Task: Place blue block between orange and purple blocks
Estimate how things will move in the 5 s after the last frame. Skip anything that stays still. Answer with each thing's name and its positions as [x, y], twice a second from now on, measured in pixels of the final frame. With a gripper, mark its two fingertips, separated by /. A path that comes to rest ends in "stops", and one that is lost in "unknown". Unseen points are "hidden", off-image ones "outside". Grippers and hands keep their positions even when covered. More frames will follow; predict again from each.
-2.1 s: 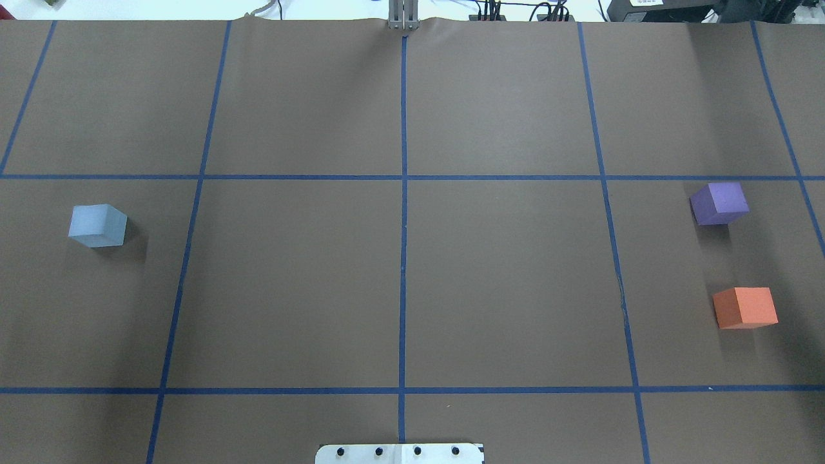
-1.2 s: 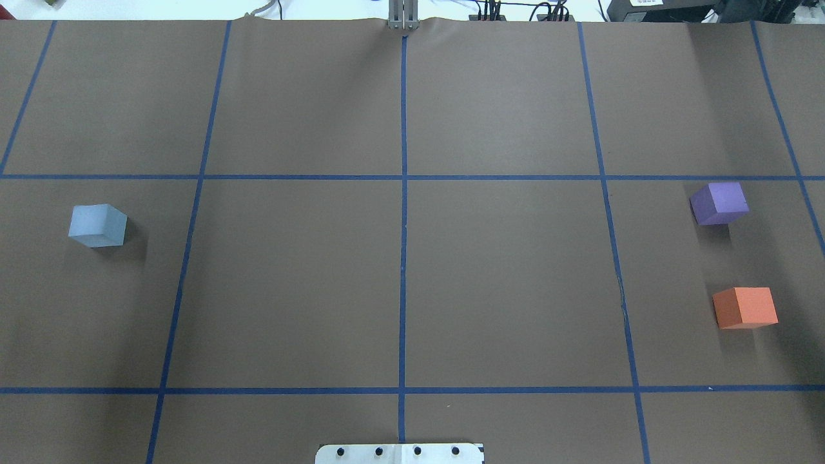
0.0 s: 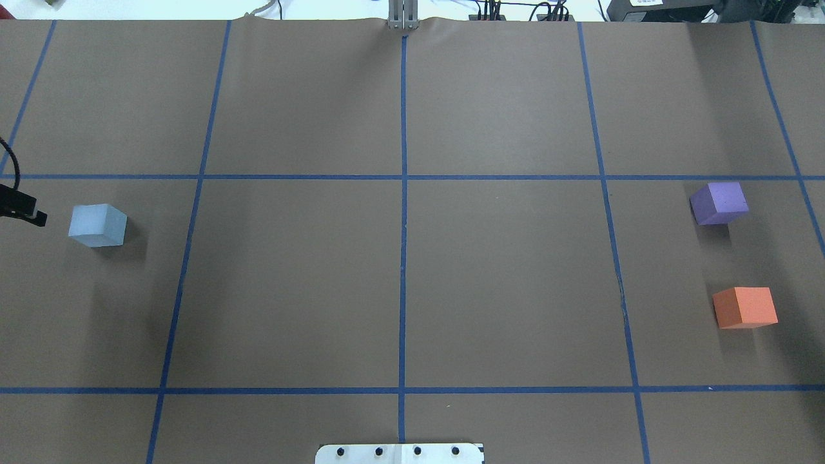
light blue block: [98, 226] [98, 226] [99, 226] [127, 218] [209, 195] [370, 239] [426, 249] [470, 255] stops
robot's left gripper: outside/[40, 223] [46, 232]/[95, 230] [69, 232]/[116, 231] [102, 225]/[132, 225] [199, 202]/[228, 202] [354, 245]/[386, 247] [443, 254]/[475, 255] [449, 260]/[483, 262] [445, 250]/[493, 251] [409, 226]/[462, 225] [287, 222]/[343, 222]
robot's right gripper: outside outside outside outside outside outside outside outside outside [804, 186]/outside [663, 192]/[708, 191]

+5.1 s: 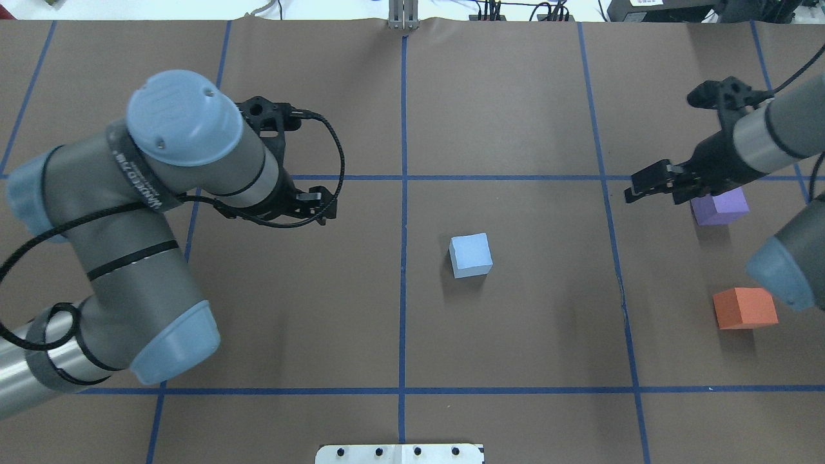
robot's left gripper: [264, 218]/[320, 219] [199, 211]/[257, 215] [185, 219]/[243, 222] stops
robot's right gripper: [627, 197]/[672, 198] [481, 244]/[528, 248] [459, 253]/[506, 256] [456, 249]/[503, 248] [451, 251]/[497, 246] [449, 254]/[494, 246] [452, 250]/[497, 242] [449, 256]/[493, 244] [446, 256]/[488, 239] [443, 255]/[484, 238] [452, 243]/[481, 232]

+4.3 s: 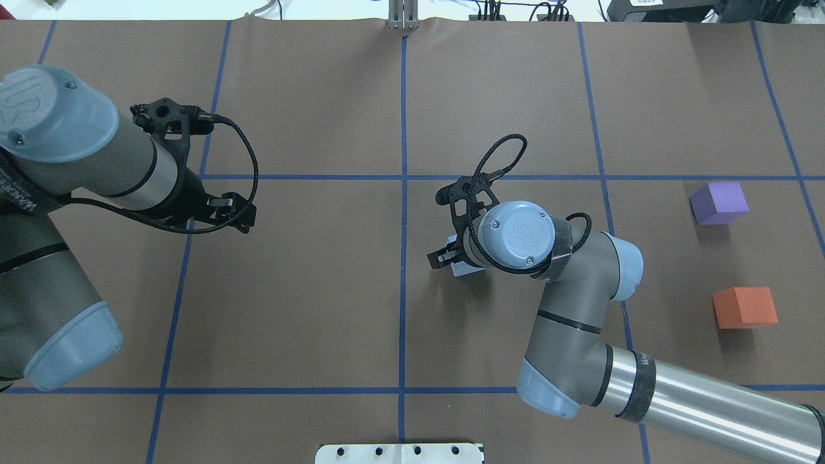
light blue block: [468, 254] [469, 250] [490, 244] [634, 237] [719, 252] [745, 259] [747, 257] [744, 251] [735, 253] stops
robot's right gripper: [443, 255]/[484, 238] [448, 252]/[478, 239] [490, 232]/[520, 223] [625, 227]/[658, 222] [717, 239]/[752, 241] [722, 249]/[754, 250] [724, 248]/[757, 248] [721, 243]/[754, 243] [712, 244]/[744, 242] stops

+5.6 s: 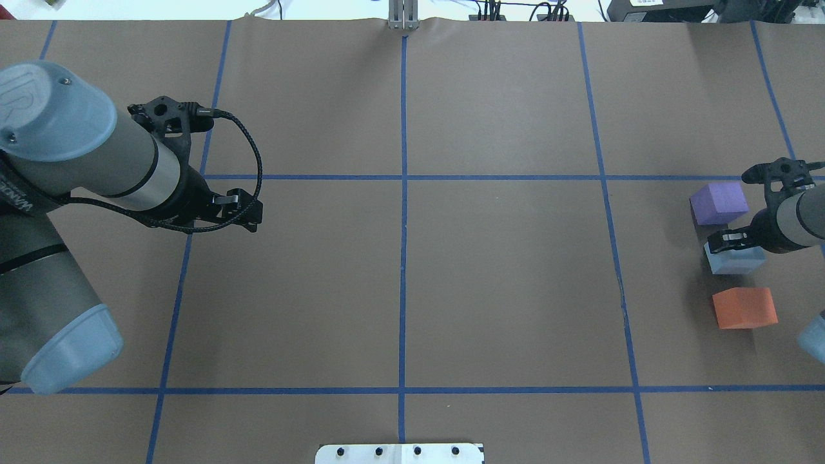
robot's left gripper: [192, 227]/[251, 226] [192, 227]/[251, 226] [189, 226]/[248, 225] [132, 205]/[192, 208] outside/[43, 173] outside outside outside outside outside outside
robot's right gripper: [713, 247]/[745, 244] [708, 248]/[754, 243] [706, 237]/[753, 232] [755, 197]/[804, 197] outside outside outside outside outside outside outside

